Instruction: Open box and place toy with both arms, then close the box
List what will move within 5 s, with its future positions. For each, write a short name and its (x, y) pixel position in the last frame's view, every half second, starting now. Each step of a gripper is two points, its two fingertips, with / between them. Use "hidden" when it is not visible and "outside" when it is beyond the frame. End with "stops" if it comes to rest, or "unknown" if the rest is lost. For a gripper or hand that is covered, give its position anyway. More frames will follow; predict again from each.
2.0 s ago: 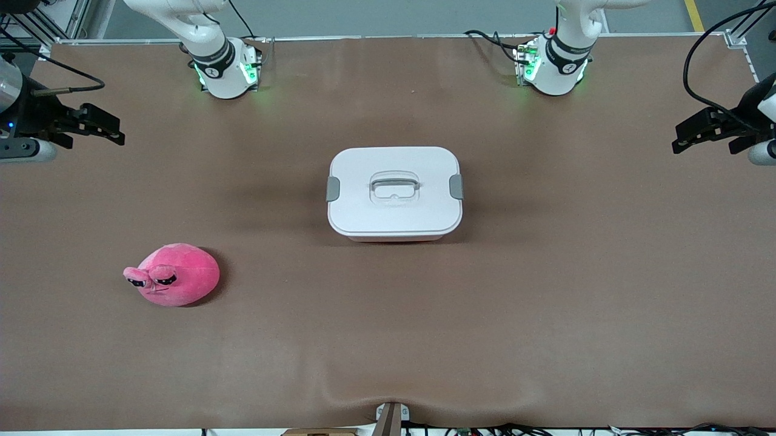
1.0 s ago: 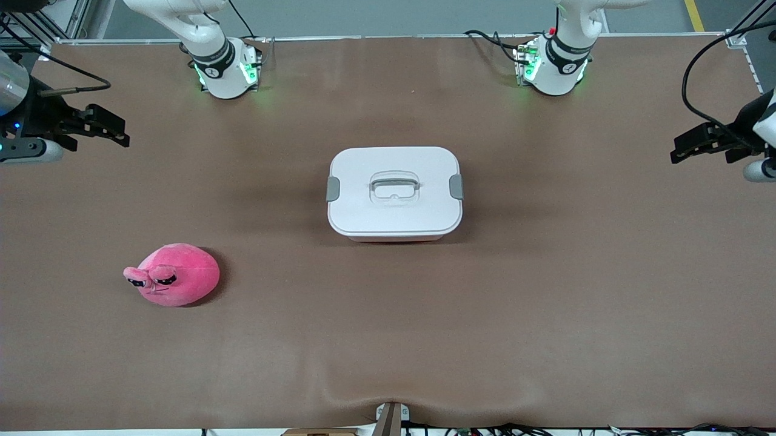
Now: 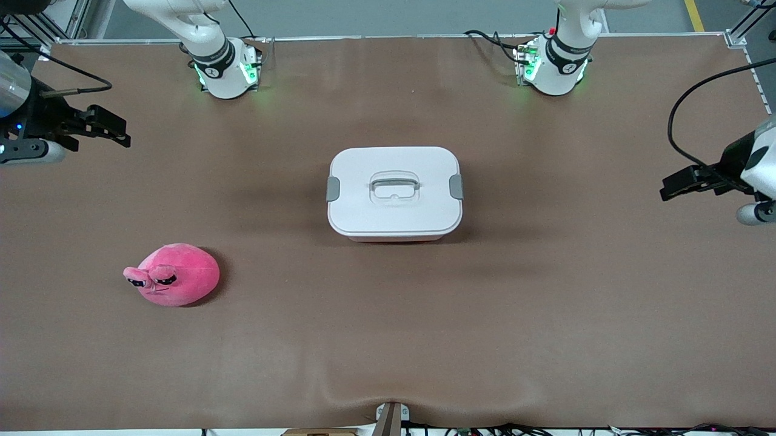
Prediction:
robot's left gripper: (665, 196)/(714, 191) (606, 212)/(649, 196) (557, 226)/(593, 205) (513, 223)/(544, 195) (468, 219)/(494, 189) (437, 217)/(457, 184) (415, 213)/(424, 177) (401, 204)/(404, 169) (398, 203)/(397, 170) (394, 198)/(393, 168) (394, 188)/(394, 183)
robot's right gripper: (79, 146)/(127, 142) (80, 148)/(128, 144) (88, 171)/(134, 168) (110, 210)/(152, 208) (113, 227)/(154, 217) (118, 253)/(158, 235) (122, 274)/(158, 252) (141, 284)/(174, 258) (148, 285)/(178, 258) (154, 280)/(182, 253) (163, 272)/(172, 264)

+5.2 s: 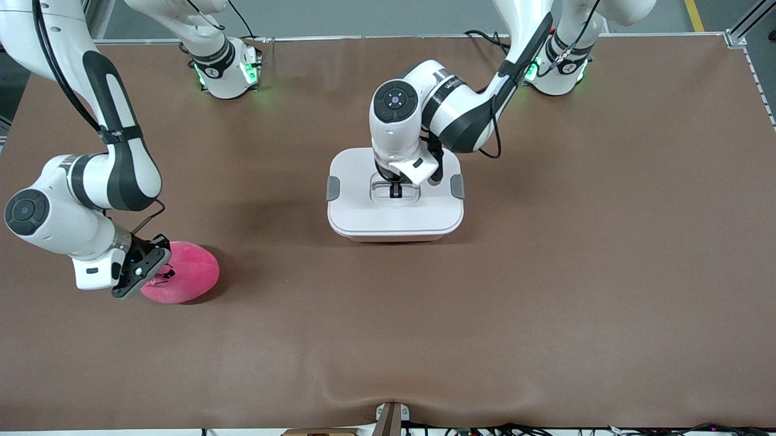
white box lid with grey handle: (395, 191) (416, 197) (437, 204) (463, 212) (505, 223) (534, 224) (550, 223) (555, 224) (560, 225) stops
pink plush toy: (176, 272) (168, 273) (161, 274) (169, 271) (234, 250) (288, 221) (316, 198) (328, 189) (340, 181) (359, 184) (384, 193)
robot's left gripper: (395, 187)/(395, 184) (399, 187)/(399, 184) (425, 191)/(425, 188) (465, 212)/(465, 209) (507, 222)/(507, 219) (540, 221)/(539, 218) (565, 222)/(564, 220) stops
robot's right gripper: (161, 272)/(167, 267) (126, 280)/(130, 275) (108, 276)/(112, 271) (151, 266)/(152, 260) (228, 242)/(227, 236) (294, 201)/(290, 197) (326, 167)/(321, 163) (339, 160)/(335, 156) (354, 151)/(341, 140) (360, 158)/(332, 132) (346, 166)/(321, 138)

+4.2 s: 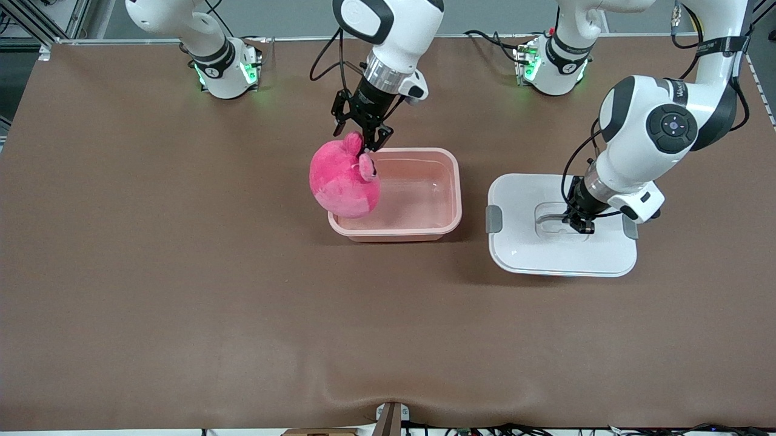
white box lid with grey handle: (561, 225) (561, 225) (561, 224) (554, 223) (519, 216) (486, 210) (459, 207) (433, 205) (409, 200) (398, 196) (396, 194)
pink plush toy: (344, 178) (369, 187) (393, 196) (412, 203) (412, 203) (412, 203) hidden hidden hidden hidden hidden
robot's left gripper: (566, 222)/(566, 219) (566, 221)/(566, 219) (566, 221)/(566, 218) (565, 221)/(565, 218) (523, 212)/(523, 210) (485, 205)/(484, 202) (453, 201)/(453, 198) (432, 199)/(432, 197) (410, 194)/(410, 191) (398, 191)/(397, 188) (394, 189)/(394, 186)
robot's right gripper: (358, 154)/(337, 135) (355, 160)/(328, 133) (340, 171)/(315, 142) (314, 187)/(295, 153) (230, 221)/(228, 181) (124, 230)/(144, 190) (65, 234)/(104, 203) (60, 207)/(107, 188) (76, 181)/(123, 172) (84, 154)/(131, 147) (72, 157)/(121, 151)

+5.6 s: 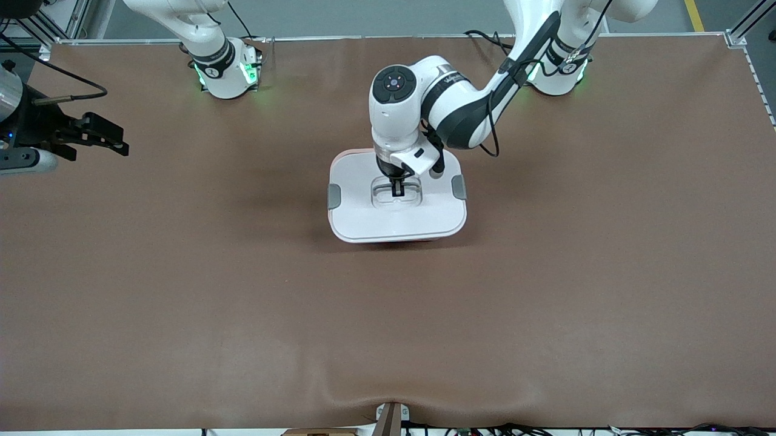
robot's left gripper: (396, 190)/(396, 188) (395, 189)/(394, 187) (394, 189)/(394, 186) (394, 188)/(393, 186) (394, 188)/(394, 186) (394, 188)/(394, 186) (394, 189)/(394, 186) (394, 191)/(394, 188) (400, 200)/(397, 183) (409, 201)/(404, 169) (435, 210)/(441, 175)
robot's right gripper: (77, 156)/(126, 151) (67, 149)/(114, 146) (57, 147)/(107, 144) (56, 147)/(105, 144) stops

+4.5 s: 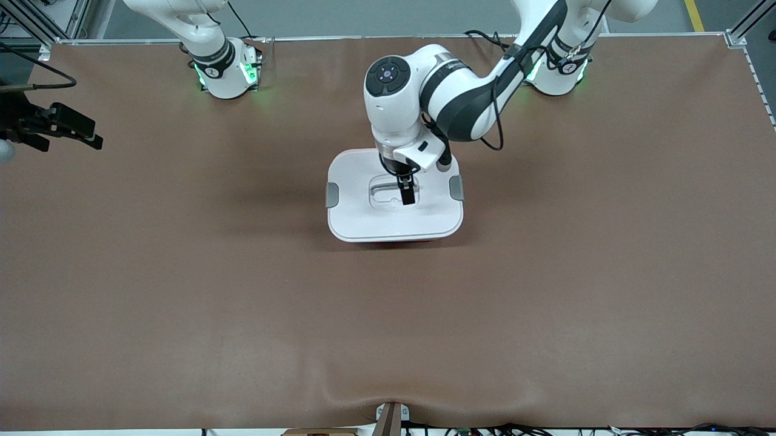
robot's left gripper: (408, 201)/(403, 169) (433, 210)/(439, 174) (466, 225)/(483, 191) (499, 237)/(523, 205) (526, 244)/(554, 216) (563, 245)/(595, 220) (608, 219)/(649, 197) (653, 163)/(699, 140) (670, 149)/(722, 135) (673, 146)/(730, 143) (670, 151)/(724, 149)

